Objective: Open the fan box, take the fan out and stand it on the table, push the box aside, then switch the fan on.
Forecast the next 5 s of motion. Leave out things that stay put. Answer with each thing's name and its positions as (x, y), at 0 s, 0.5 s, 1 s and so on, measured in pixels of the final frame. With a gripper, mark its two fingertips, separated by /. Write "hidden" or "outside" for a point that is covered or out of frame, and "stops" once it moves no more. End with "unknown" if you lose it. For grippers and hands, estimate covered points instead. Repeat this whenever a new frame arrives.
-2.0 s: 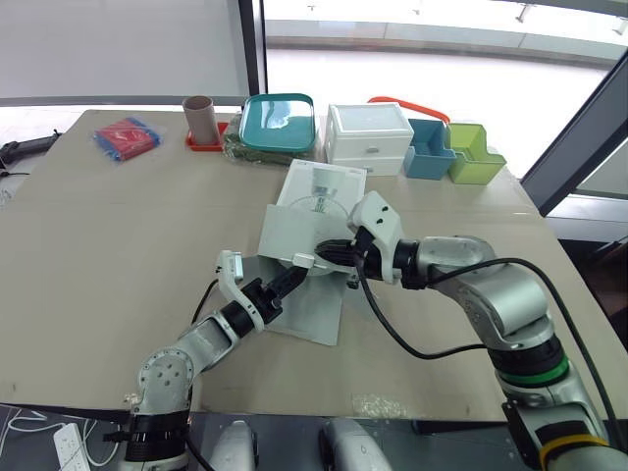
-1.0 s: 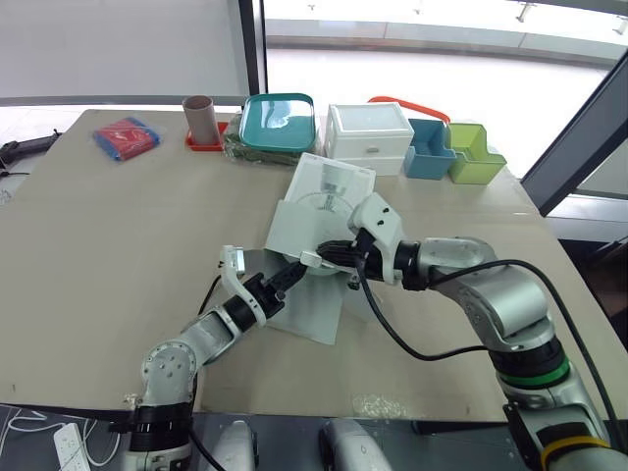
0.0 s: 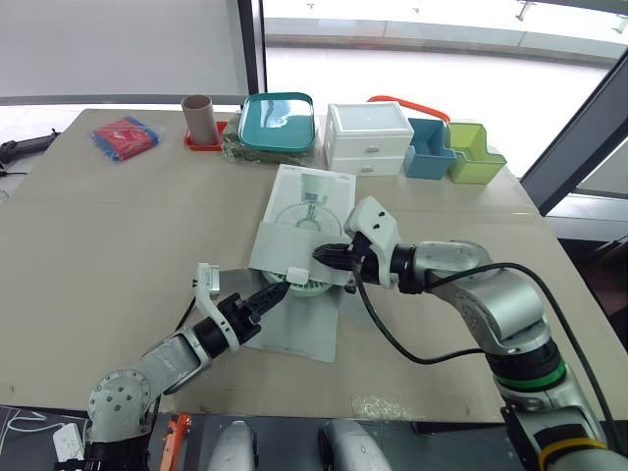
white cardboard fan box: (304, 243) (302, 244) (299, 245) (296, 245) (291, 247) (287, 248) (282, 250) (275, 251) stops
mint green desk fan: (304, 247) (302, 249) (300, 250) (297, 251) (292, 253) (288, 258) (283, 267) (275, 279) (272, 293) (271, 297) (270, 299)
left gripper: (289, 282)/(289, 286) (288, 285)/(288, 288) (287, 288)/(287, 291) (286, 290)/(286, 294) (280, 292)/(280, 296) (276, 302)/(276, 306) (272, 314)/(272, 318) (262, 328)/(262, 332) (259, 346)/(259, 350) (249, 348)/(249, 352) (238, 347)/(238, 351)
right gripper: (312, 252)/(312, 256) (308, 252)/(308, 256) (304, 252)/(304, 255) (299, 251)/(299, 255) (294, 249)/(294, 253) (290, 247)/(290, 251) (285, 247)/(285, 251) (278, 247)/(278, 251) stops

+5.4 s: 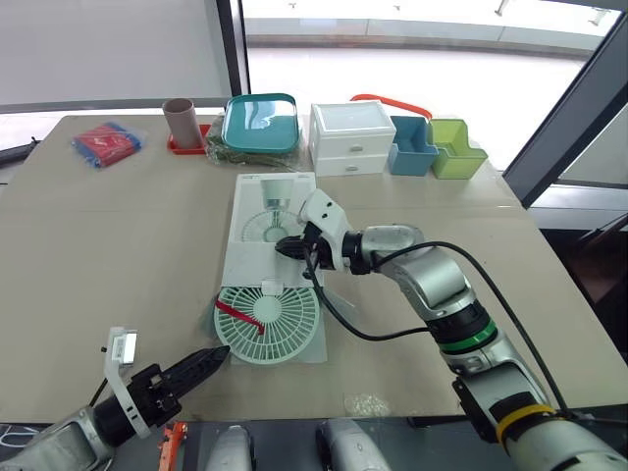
mint green desk fan: (270, 300) (270, 299) (275, 296) (277, 302) (272, 313) (267, 326) (267, 336) stops
left gripper: (230, 345)/(230, 349) (239, 329)/(237, 334) (235, 317)/(234, 323) (238, 330)/(237, 335) (234, 345)/(232, 350) (228, 366)/(227, 370) (227, 381)/(226, 385) (211, 387)/(215, 399) (185, 385)/(196, 413) (160, 333)/(187, 376) (184, 331)/(194, 377)
right gripper: (275, 245)/(275, 249) (276, 244)/(276, 248) (277, 243)/(277, 247) (275, 243)/(275, 247) (274, 243)/(274, 247) (273, 243)/(273, 247) (273, 243)/(273, 247) (273, 242)/(273, 246) (271, 241)/(271, 245) (266, 238)/(266, 242) (264, 235)/(264, 239)

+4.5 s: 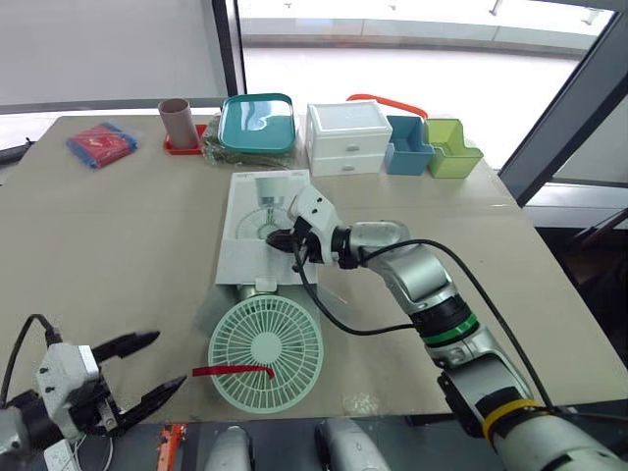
mint green desk fan: (264, 336) (264, 336) (264, 336) (266, 335) (268, 334) (269, 334) (267, 343) (281, 342) (290, 336) (294, 321) (298, 307)
left gripper: (160, 333)/(187, 376) (184, 331)/(194, 377) (207, 339)/(212, 372) (220, 342)/(220, 368) (233, 344)/(227, 364) (239, 346)/(232, 362) (237, 358)/(230, 374) (250, 360)/(242, 376) (252, 339)/(245, 367) (254, 315)/(248, 349) (256, 290)/(250, 331)

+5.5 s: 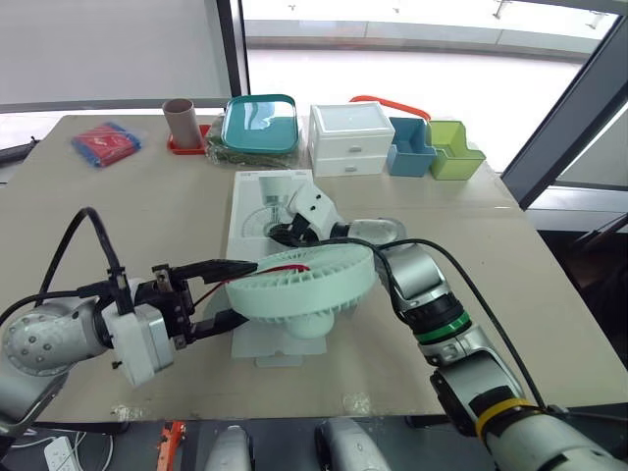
mint green desk fan: (301, 292) (290, 285) (257, 322) (215, 352) (166, 253) (118, 154) (91, 184) (85, 211) (91, 219) (98, 215) (102, 214)
left gripper: (258, 266)/(252, 313) (242, 260)/(250, 302) (190, 293)/(219, 339) (130, 329)/(169, 380) (75, 259)/(124, 288) (20, 188)/(80, 195) (9, 219)/(62, 213) (15, 232)/(66, 229) (28, 231)/(80, 232) (40, 227)/(93, 229) (37, 219)/(94, 220)
right gripper: (268, 232)/(268, 235) (264, 230)/(264, 234) (259, 230)/(259, 234) (254, 229)/(254, 233) (252, 228)/(252, 232) (251, 228)/(251, 232) (254, 226)/(254, 230) (253, 227)/(253, 231) (254, 233)/(254, 237) (258, 243)/(258, 247) (260, 248)/(260, 253)

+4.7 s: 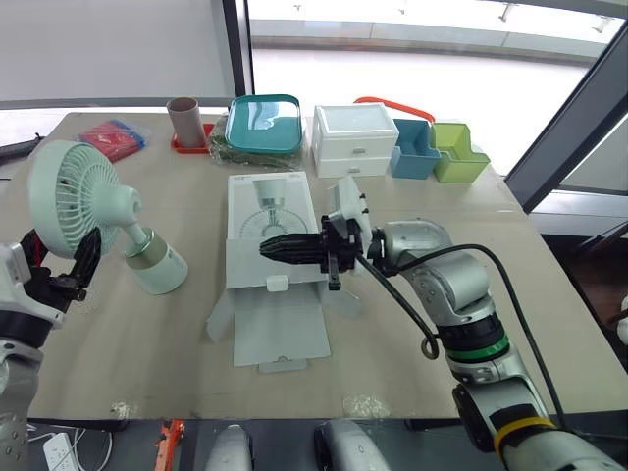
left gripper: (44, 226)/(98, 228) (33, 214)/(91, 216) (21, 202)/(85, 204) (40, 173)/(107, 181) (114, 171)/(172, 194) (173, 192)/(220, 223) (206, 208)/(246, 241) (239, 225)/(272, 259) (235, 243)/(265, 282) (223, 265)/(251, 305) (215, 281)/(241, 323)
right gripper: (260, 246)/(260, 251) (259, 249)/(259, 254) (258, 252)/(258, 257) (260, 252)/(260, 256) (274, 245)/(274, 250) (298, 235)/(293, 249) (326, 225)/(311, 253) (353, 215)/(330, 257) (348, 243)/(327, 286) (341, 273)/(322, 315) (340, 274)/(323, 303)

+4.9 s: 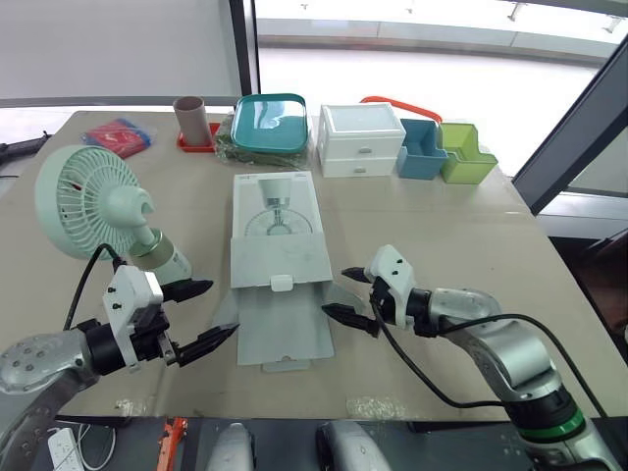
white cardboard fan box: (281, 250) (289, 250) (330, 244) (377, 236) (391, 238) stops
left gripper: (214, 282)/(239, 324) (222, 280)/(248, 322) (234, 280)/(258, 325) (239, 281)/(261, 326) (241, 281)/(262, 325) (249, 312)/(260, 366) (245, 288)/(262, 337) (241, 264)/(263, 308) (226, 242)/(257, 279) (231, 267)/(260, 301) (162, 266)/(207, 290)
right gripper: (341, 272)/(321, 307) (349, 274)/(343, 283) (389, 262)/(389, 265) (428, 256)/(429, 259) (442, 252)/(441, 256) (467, 256)/(434, 273) (445, 235)/(415, 262) (422, 213)/(395, 251) (360, 234)/(340, 281) (344, 250)/(323, 295) (317, 249)/(300, 291)

